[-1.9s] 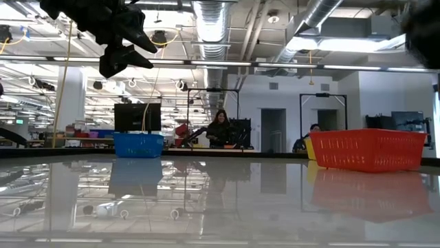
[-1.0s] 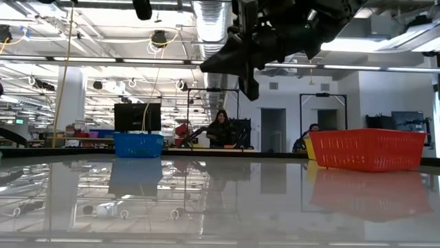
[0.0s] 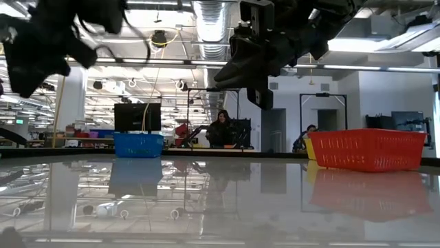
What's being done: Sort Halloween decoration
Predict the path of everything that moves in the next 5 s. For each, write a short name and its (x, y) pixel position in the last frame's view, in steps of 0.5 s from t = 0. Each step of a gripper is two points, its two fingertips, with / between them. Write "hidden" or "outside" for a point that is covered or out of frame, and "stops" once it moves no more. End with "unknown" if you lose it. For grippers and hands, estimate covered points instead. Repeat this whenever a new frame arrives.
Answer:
robot's left gripper: (19, 93)/(12, 89) (24, 111)/(8, 108) (7, 116)/outside outside outside outside outside outside (77, 125)/(77, 125) (47, 114)/(45, 109) outside
robot's right gripper: (214, 74)/(215, 82) (233, 47)/(234, 56) (265, 28)/(266, 36) (273, 16)/(274, 24) (275, 13)/(276, 21) (278, 8)/(279, 17) (278, 8)/(279, 16) (281, 12)/(281, 20) stops

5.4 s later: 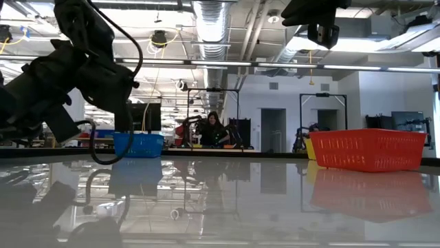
green plastic toy: hidden hidden hidden (3, 161) (131, 132) (152, 129) (150, 129) (151, 129) hidden hidden hidden
robot's left gripper: outside outside outside outside (139, 137)/(139, 137) (164, 115)/(164, 115) (148, 135)/(148, 135) (140, 136)/(140, 136) (131, 135)/(141, 130) (54, 58)/(63, 38) outside
robot's right gripper: (281, 12)/(282, 21) (281, 12)/(282, 21) (279, 9)/(280, 17) (278, 6)/(278, 15) (278, 7)/(278, 15) (279, 5)/(280, 14) (277, 9)/(278, 18) (271, 19)/(273, 27) (271, 19)/(272, 27) (266, 34)/(267, 40) (266, 51)/(267, 58)

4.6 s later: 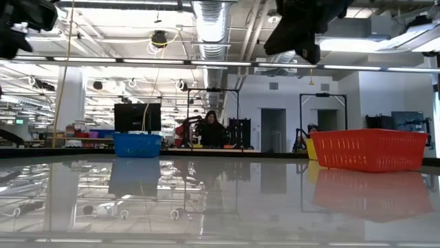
small purple toy: hidden hidden hidden hidden hidden hidden (41, 88) (211, 88) (317, 101) (324, 117) hidden
robot's left gripper: (35, 49)/(46, 26) outside outside outside outside outside (114, 63)/(114, 62) (277, 57)/(277, 57) (320, 106)/(320, 106) (322, 113)/(322, 113) (321, 116)/(324, 112)
robot's right gripper: (264, 43)/(265, 49) (270, 45)/(271, 53) (270, 38)/(271, 45) (280, 29)/(279, 38) (289, 26)/(288, 35) (289, 22)/(288, 31) outside outside outside outside outside

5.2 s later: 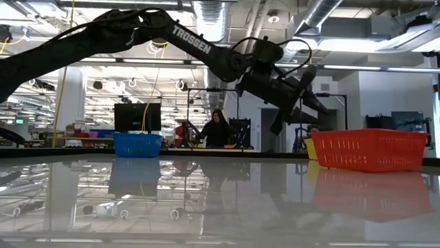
yellow plastic basket: (336, 149) (336, 149) (336, 149) (336, 149) (313, 149) (294, 149) stops
robot's left gripper: (320, 117)/(326, 109) (270, 94)/(275, 86) (243, 29)/(248, 19) (158, 25)/(158, 16) outside outside outside outside outside outside (218, 59)/(218, 59)
robot's right gripper: outside (351, 48)/(352, 48) (330, 105)/(330, 105) (315, 138)/(315, 138) (291, 147)/(291, 147) (269, 125)/(273, 127) (262, 47)/(265, 54) (280, 12)/(282, 21) outside/(292, 5) outside outside

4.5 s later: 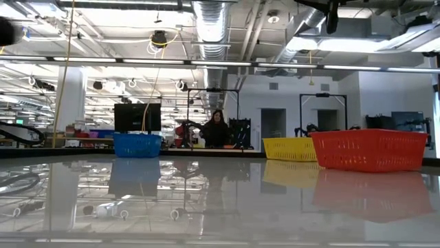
small purple toy: hidden hidden (258, 52) (269, 73) (287, 106) (298, 127) hidden hidden hidden hidden hidden
robot's left gripper: outside (218, 59)/(218, 59) (231, 36)/(231, 36) (296, 71)/(296, 71) (304, 104)/(304, 104) (295, 123)/(299, 120) (302, 85)/(307, 74) outside outside outside (110, 20)/(105, 1)
robot's right gripper: outside outside outside outside outside outside outside outside outside outside/(354, 5) (353, 5)/(350, 17)

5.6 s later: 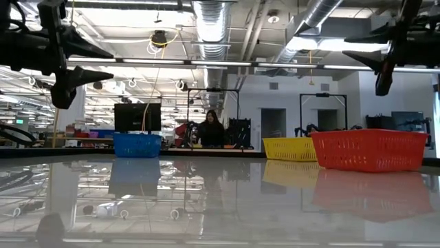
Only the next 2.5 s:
robot's left gripper: (113, 73)/(113, 57) (113, 72)/(112, 59) (114, 71)/(112, 66) stops
robot's right gripper: (342, 42)/(340, 53) (340, 66)/(339, 75) (339, 76)/(338, 82) (337, 91)/(336, 94) stops

